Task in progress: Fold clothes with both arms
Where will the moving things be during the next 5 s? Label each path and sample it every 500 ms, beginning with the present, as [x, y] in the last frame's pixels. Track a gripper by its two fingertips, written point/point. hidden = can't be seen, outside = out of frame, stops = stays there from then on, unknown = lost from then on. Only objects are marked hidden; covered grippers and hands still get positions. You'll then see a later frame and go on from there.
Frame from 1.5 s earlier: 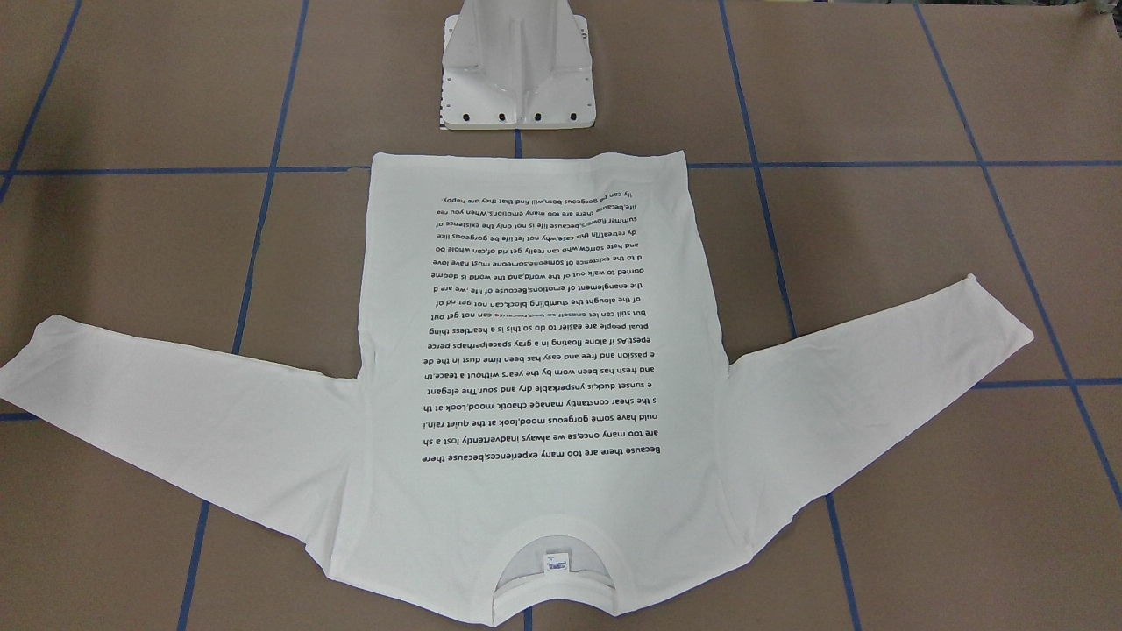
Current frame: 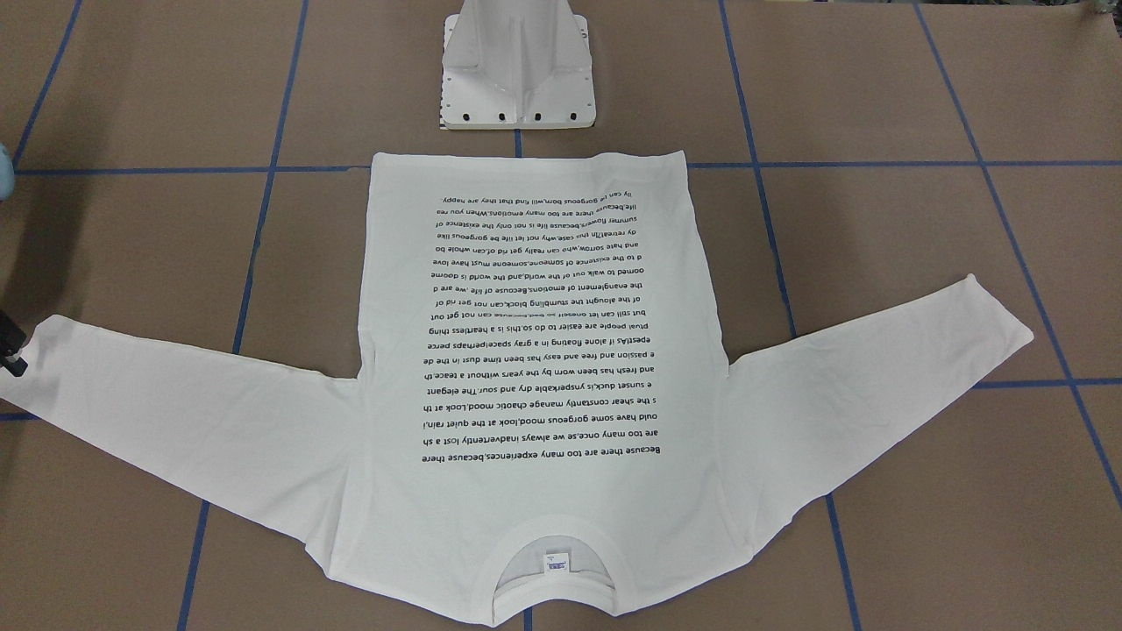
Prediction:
white long-sleeved printed shirt: [531, 393] [531, 393] [531, 393] [538, 393] [550, 394] [563, 393] [574, 391] [585, 388] stops
robot's left gripper: outside outside outside outside outside outside outside outside outside outside [1093, 310]/[1023, 290]
robot's right gripper: [20, 372]/outside [22, 376]/outside [8, 380]/[7, 380] [10, 369]/[9, 370] [93, 351]/[92, 351] [313, 358]/[312, 358] [583, 396]/[583, 396] [708, 362]/[680, 362] [737, 357]/[659, 355] [569, 414]/[481, 404] [264, 445]/[161, 457]

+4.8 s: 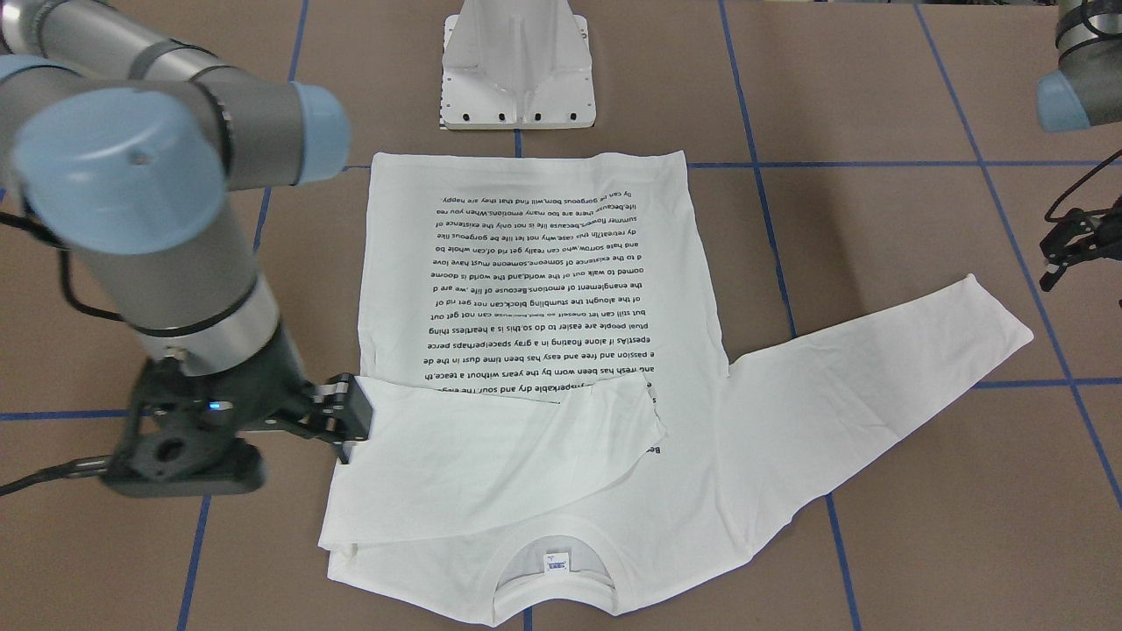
white long-sleeved printed shirt: [587, 387] [587, 387] [587, 387] [587, 387] [587, 387] [587, 388] [577, 392] [566, 396] [550, 390] [541, 388] [541, 389]
robot's left gripper: outside/[1048, 289] [1048, 306]/[986, 285] [1008, 302]/[954, 282] [996, 291]/[953, 273] [985, 289]/[960, 278] [962, 287]/[961, 286] [978, 335]/[977, 334] [867, 382]/[866, 382] [595, 357]/[593, 357] [462, 292]/[460, 291] [494, 281]/[444, 260]
robot's right gripper: [365, 453]/[266, 455] [188, 417]/[84, 436] [172, 403]/[69, 422] [165, 388]/[63, 407] [166, 384]/[64, 403] [169, 377]/[67, 398] [170, 375]/[67, 396] [170, 376]/[67, 397] [169, 377]/[67, 397] [167, 379]/[65, 397] [176, 378]/[77, 394]

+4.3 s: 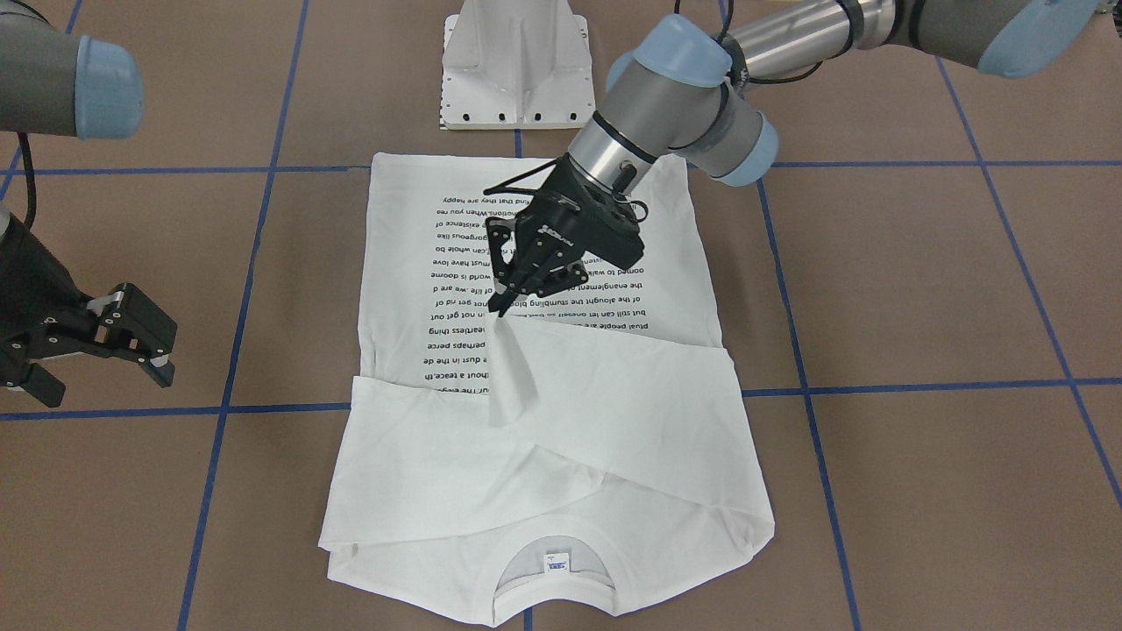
robot's left gripper: [496, 314]/[495, 313] [469, 287]/[441, 276] [559, 264]/[493, 233] [689, 231]/[625, 204] [741, 210]/[683, 193] [714, 181]/[664, 173] [688, 162]/[662, 159] [686, 161]/[663, 159] [672, 161]/[672, 161] [668, 155]/[667, 155] [665, 151]/[665, 151]
robot's right gripper: [168, 378]/[66, 397] [164, 379]/[63, 396] [232, 372]/[139, 384] [328, 290]/[251, 294] [354, 180]/[289, 181] [369, 159]/[307, 161] [372, 157]/[311, 159] [372, 157]/[311, 159] [375, 157]/[315, 159] [390, 162]/[344, 161] [398, 175]/[365, 175]

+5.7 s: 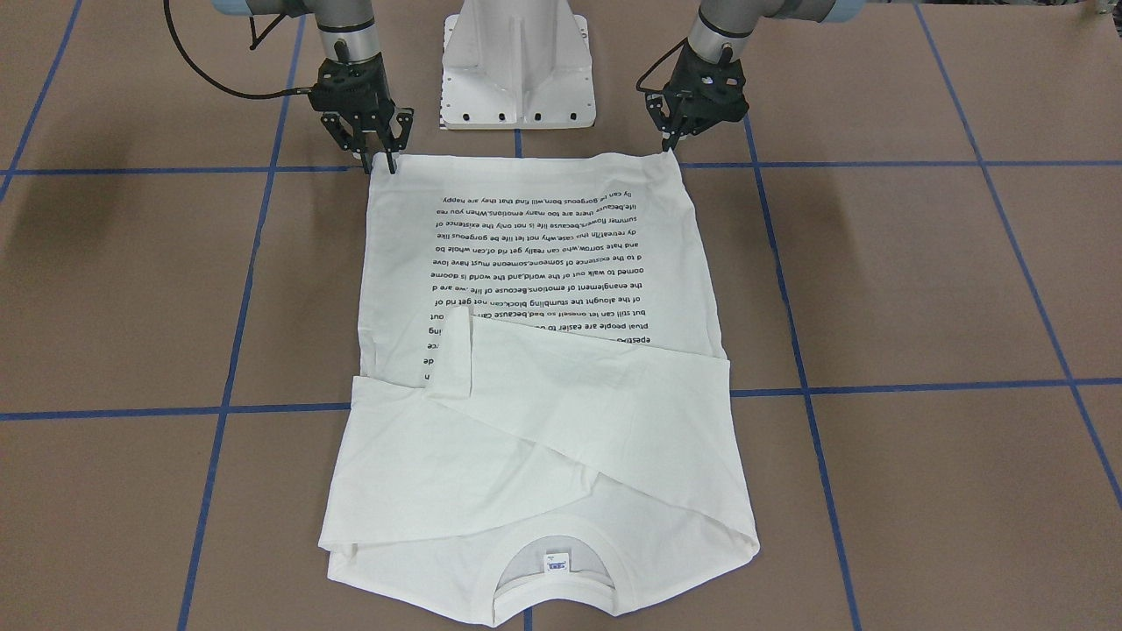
white long-sleeved printed shirt: [540, 389] [540, 389] [540, 389] [532, 367] [515, 325] [500, 286] [501, 336] [502, 382] stops
robot's left gripper: [666, 151]/[665, 151] [666, 151]/[665, 151] [665, 149]/[665, 149] [662, 134]/[662, 134] [671, 43]/[670, 43] [671, 80]/[670, 80] [712, 200]/[711, 200] [699, 331]/[699, 331] [692, 419]/[691, 419] [697, 423]/[695, 423] [733, 345]/[675, 333]
robot's right gripper: [393, 174]/[370, 174] [391, 173]/[368, 173] [389, 169]/[375, 169] [379, 147]/[377, 147] [330, 45]/[329, 45] [311, 67]/[309, 66] [297, 167]/[295, 166] [296, 302]/[294, 302] [300, 398]/[297, 398] [297, 414]/[293, 414] [336, 402]/[275, 397]

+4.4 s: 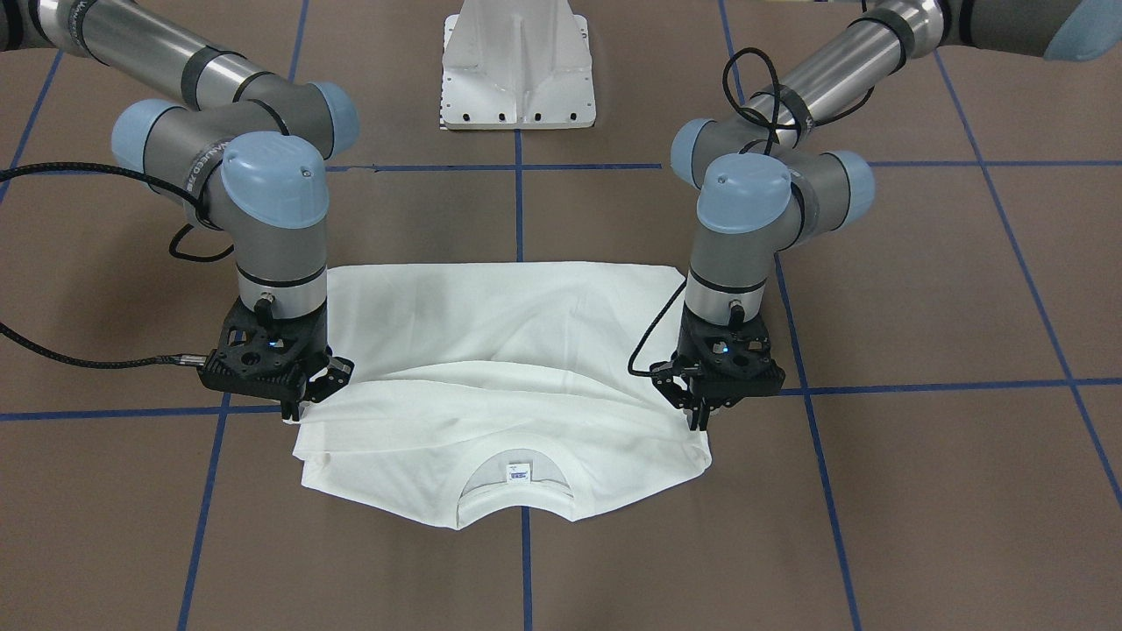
white long-sleeved printed shirt: [503, 386] [503, 386] [503, 386] [504, 387] [506, 388] [575, 399] [647, 418] [672, 437] [698, 456] stops
robot's left gripper: [697, 426]/[695, 426] [730, 361]/[677, 350] [707, 295]/[652, 282] [689, 288]/[645, 279] [666, 286]/[664, 285] [756, 341]/[754, 341] [884, 486]/[882, 486] [900, 574]/[883, 574] [920, 549]/[847, 539] [932, 525]/[851, 513] [937, 519]/[856, 507]
robot's right gripper: [295, 414]/[293, 414] [330, 405]/[279, 400] [345, 397]/[267, 391] [346, 396]/[267, 390] [346, 395]/[268, 390] [347, 395]/[269, 389] [353, 392]/[275, 386] [362, 385]/[284, 380] [455, 411]/[386, 402] [552, 448]/[504, 438] [558, 452]/[518, 445]

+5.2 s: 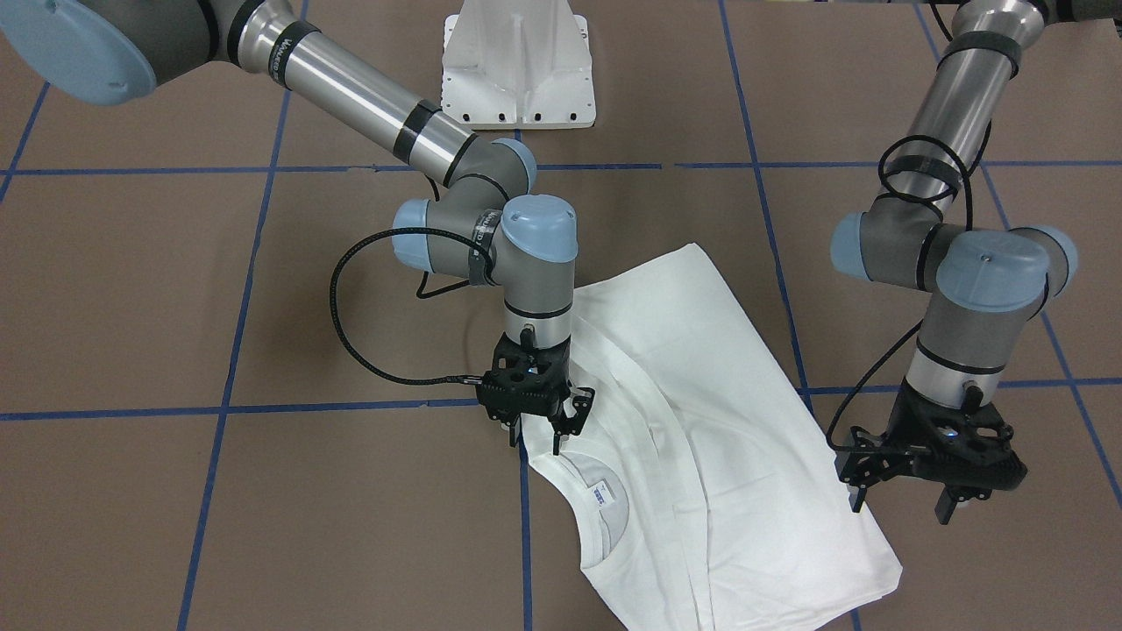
white long-sleeved printed shirt: [698, 456] [698, 456] [693, 454] [632, 435] [571, 416] [545, 408] [545, 408] [545, 408] [545, 408] [537, 406] [525, 402]
robot's left gripper: [937, 519]/[857, 507] [938, 518]/[858, 507] [940, 517]/[859, 505] [940, 515]/[860, 504] [942, 508]/[861, 496] [943, 504]/[863, 492] [942, 503]/[861, 491] [937, 499]/[857, 486] stops
robot's right gripper: [554, 451]/[515, 444] [553, 446]/[519, 440] [537, 441]/[533, 440] [503, 407]/[501, 407] [433, 325]/[431, 325] [435, 293]/[420, 293] [508, 328]/[450, 325] [576, 360]/[514, 353] [550, 361]/[526, 358] [534, 359]/[534, 359] [482, 352]/[482, 352]

